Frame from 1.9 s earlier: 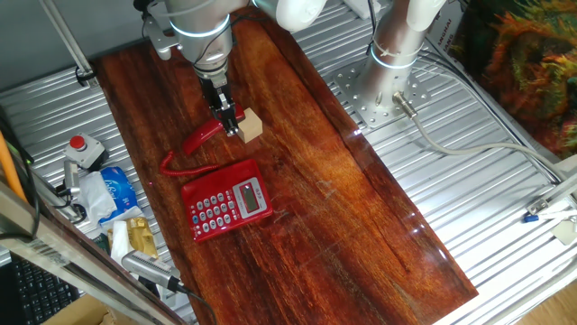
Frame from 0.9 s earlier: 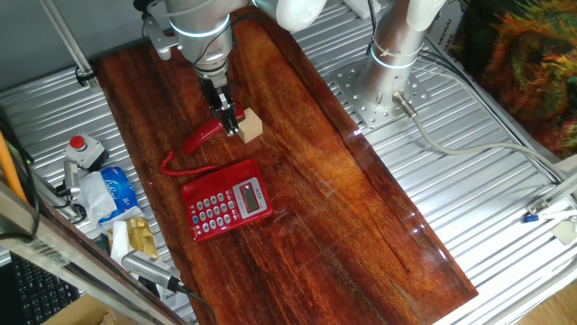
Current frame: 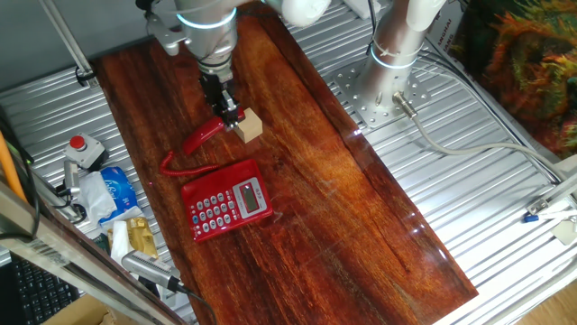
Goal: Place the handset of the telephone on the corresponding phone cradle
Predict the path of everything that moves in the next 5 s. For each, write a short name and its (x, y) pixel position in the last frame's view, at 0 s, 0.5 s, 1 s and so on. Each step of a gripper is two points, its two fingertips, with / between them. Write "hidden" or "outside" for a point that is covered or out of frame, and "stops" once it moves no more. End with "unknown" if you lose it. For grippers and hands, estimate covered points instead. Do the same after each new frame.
robot gripper: (234, 127)/(220, 111) (237, 118)/(220, 108) (225, 118)/(211, 103) (208, 113)/(198, 97) (203, 118)/(195, 99) (209, 121)/(198, 105) (215, 123)/(201, 109) (211, 130)/(198, 115) (206, 136)/(195, 120) (200, 137)/(192, 119) (200, 138)/(192, 119)

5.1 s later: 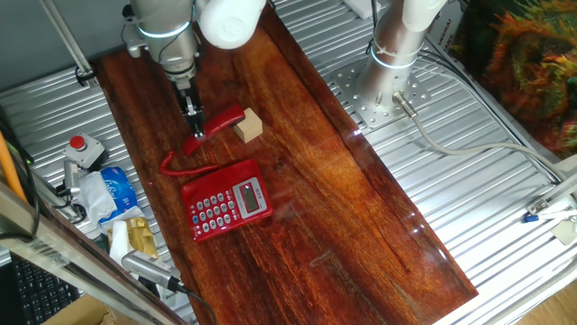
robot gripper: (200, 138)/(192, 119) (204, 138)/(195, 121) (206, 141)/(196, 124) stops

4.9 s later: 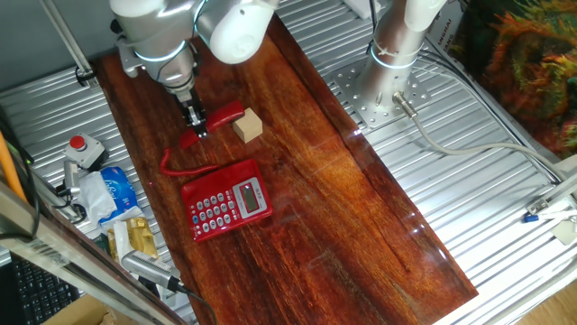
red telephone handset: (210, 123) (209, 127) (208, 138) (207, 148) (206, 157) (208, 162) (208, 168) (210, 169) (212, 172) (214, 175) (217, 177)
robot gripper: (203, 136)/(197, 125) (199, 141)/(195, 130) (197, 151)/(193, 140) (195, 162)/(192, 151) (196, 172)/(192, 160) (198, 177)/(195, 165) (198, 184)/(194, 172) (199, 185)/(195, 173) (201, 188)/(198, 175) (203, 190)/(200, 177) (207, 193)/(203, 180)

